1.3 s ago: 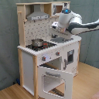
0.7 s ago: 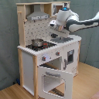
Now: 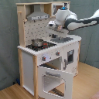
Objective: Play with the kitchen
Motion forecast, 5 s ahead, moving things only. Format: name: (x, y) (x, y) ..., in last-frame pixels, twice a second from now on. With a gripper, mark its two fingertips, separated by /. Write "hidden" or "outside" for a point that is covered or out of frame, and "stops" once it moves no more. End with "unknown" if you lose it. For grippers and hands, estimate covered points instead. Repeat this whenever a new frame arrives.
robot gripper: (50, 37)/(59, 40) (49, 37)/(58, 40) (47, 37)/(56, 41) (47, 37)/(56, 41) (45, 38)/(54, 42) (44, 39)/(53, 42) (42, 39)/(51, 43) (41, 40)/(49, 43) (41, 40)/(49, 43) (42, 41)/(49, 43) (43, 42)/(49, 43)

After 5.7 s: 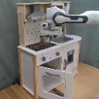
small steel pot: (45, 39) (50, 36) (54, 35) (57, 36) (60, 37) (63, 37) (66, 37) (68, 37) (70, 37) (69, 37) (67, 37)
robot gripper: (49, 38)/(52, 39) (54, 36)/(56, 36) (58, 34)/(60, 34) (61, 35)/(63, 35) (63, 36)/(66, 36) (66, 36)/(68, 36) (69, 36)/(71, 37) (71, 36)/(73, 37) (73, 36)/(75, 36) (71, 36)/(74, 37) (70, 37)/(72, 38)

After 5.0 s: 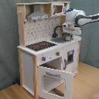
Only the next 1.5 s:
small steel pot: (67, 37) (64, 38) (62, 39) (61, 40)
robot gripper: (70, 37)/(72, 38) (67, 38)/(69, 39) (65, 39)/(67, 40) (63, 40)/(66, 41)

